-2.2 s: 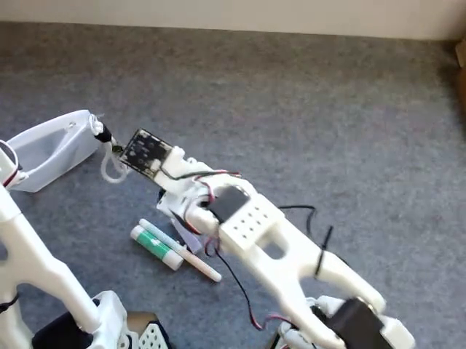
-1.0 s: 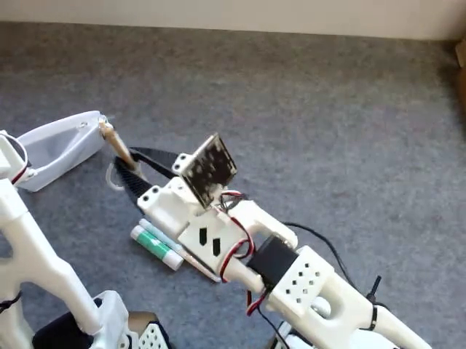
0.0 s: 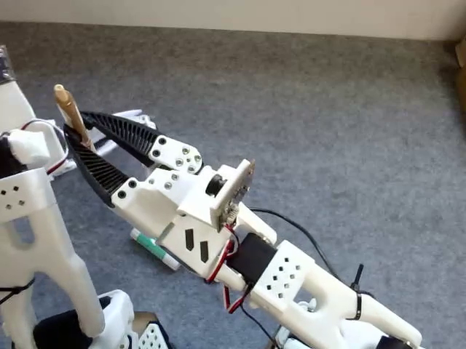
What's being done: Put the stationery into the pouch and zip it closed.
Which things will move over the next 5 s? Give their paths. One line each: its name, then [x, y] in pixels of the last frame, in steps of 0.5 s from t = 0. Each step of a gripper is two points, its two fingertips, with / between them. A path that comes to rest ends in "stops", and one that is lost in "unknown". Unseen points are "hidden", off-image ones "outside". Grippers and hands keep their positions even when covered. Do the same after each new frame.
translucent white zip pouch: [95, 140] [97, 144] [100, 148] [103, 152] [103, 153] [106, 152] stops
tan pen: [76, 121] [74, 112] [71, 103] [77, 107] [79, 110] [86, 97] [92, 101] [97, 102] [125, 137] [124, 164] [109, 152]
left gripper: [51, 154]/[56, 153] [55, 155]/[60, 154] [59, 156]/[65, 154] [63, 157]/[68, 155] stops
right gripper: [65, 126]/[81, 113] [63, 116]/[78, 105] [61, 106]/[76, 96] [66, 110]/[80, 101] [68, 113]/[82, 104] [77, 103]/[91, 96] [82, 102]/[96, 94] [88, 103]/[101, 95] [118, 135]/[135, 126] [122, 165]/[131, 156] [126, 176]/[145, 155]

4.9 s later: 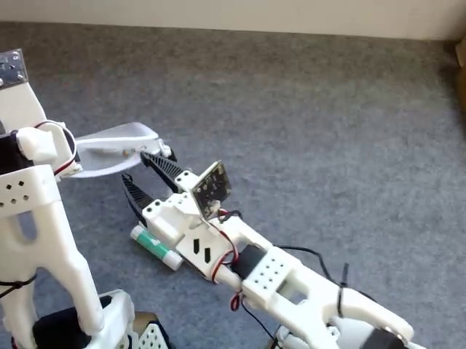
translucent white zip pouch: [111, 151] [100, 151] [83, 155] [84, 155] [85, 155] [85, 155] [85, 155] [85, 155] [86, 155] stops
lavender eraser: hidden hidden [186, 234] [186, 234] hidden hidden hidden [153, 170] [111, 145] [81, 136] [81, 142]
left gripper: [66, 158]/[71, 156] [55, 161]/[60, 160] [40, 167]/[45, 166] [41, 168]/[46, 167] [43, 168]/[48, 167] [43, 168]/[48, 167] [43, 168]/[48, 167] [43, 168]/[48, 167] [44, 167]/[49, 166] [46, 166]/[51, 165] [48, 166]/[53, 164]
right gripper: [122, 174]/[141, 153] [141, 183]/[161, 164] [155, 207]/[176, 188] [165, 222]/[187, 205] [172, 235]/[193, 218] [178, 238]/[193, 225] [168, 220]/[182, 210] [145, 179]/[162, 169] [94, 142]/[115, 129] [63, 131]/[83, 118] [65, 138]/[82, 126]

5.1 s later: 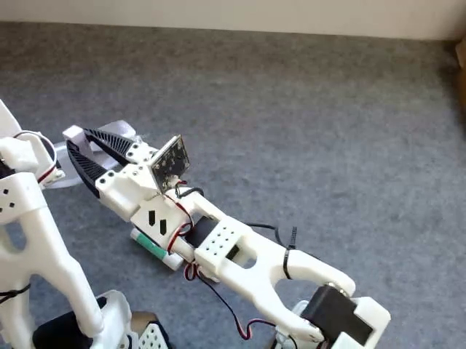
right gripper: [67, 140]/[84, 129] [69, 143]/[87, 126] [73, 140]/[97, 117] [75, 136]/[93, 120] [77, 149]/[88, 139] [80, 167]/[84, 163] [82, 149]/[85, 145] [101, 164]/[105, 160] [141, 229]/[146, 224] [148, 258]/[162, 241] [151, 261]/[169, 241]

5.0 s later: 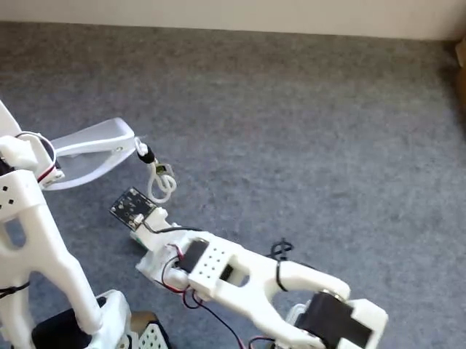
green and white glue stick: [157, 248] [159, 246] [176, 236] [203, 233] [203, 234] [203, 233] [200, 228] [192, 213] [162, 190] [106, 171] [79, 166]
right gripper: [151, 261]/[169, 241] [156, 255]/[168, 242] [174, 246]/[186, 232] [197, 240]/[209, 227] [198, 241]/[210, 227] [197, 240]/[209, 226] [193, 235]/[206, 221] [182, 217]/[196, 204] [152, 196]/[168, 180] [92, 178]/[109, 156] [63, 173]/[79, 150]

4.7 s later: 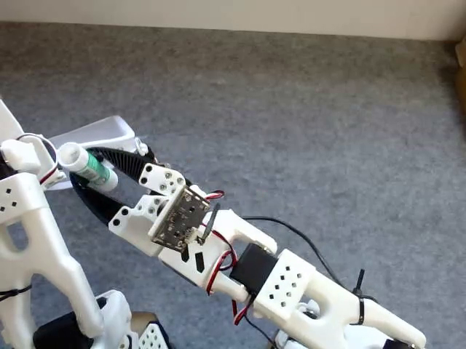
green and white glue stick: [88, 167] [74, 165] [82, 153] [88, 149] [99, 149] [88, 156] stops
right gripper: [71, 173]/[89, 149] [58, 172]/[74, 150] [68, 160]/[84, 142] [75, 155]/[92, 138] [83, 148]/[109, 119] [86, 141]/[114, 110] [91, 139]/[120, 106] [112, 155]/[141, 125] [136, 202]/[163, 172] [149, 243]/[175, 215] [160, 255]/[183, 230]

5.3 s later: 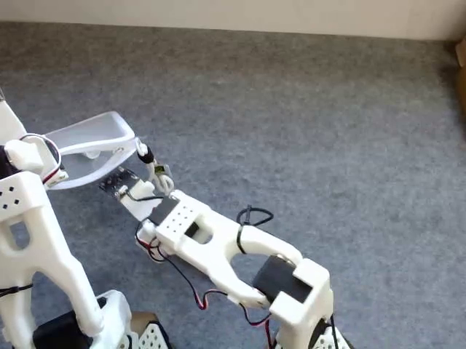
pastel blue and pink pen: hidden hidden [185, 249] [179, 242] [164, 224] [145, 203] [135, 188] [132, 177] [124, 137] [93, 128] [76, 151]
right gripper: [165, 253]/[184, 233] [166, 250]/[181, 235] [173, 247]/[182, 238] [166, 239]/[175, 230] [148, 221]/[158, 212] [132, 201]/[144, 192] [124, 186]/[136, 177] [123, 174]/[140, 165] [118, 132]/[139, 124] [85, 119]/[104, 111] [67, 144]/[84, 135]

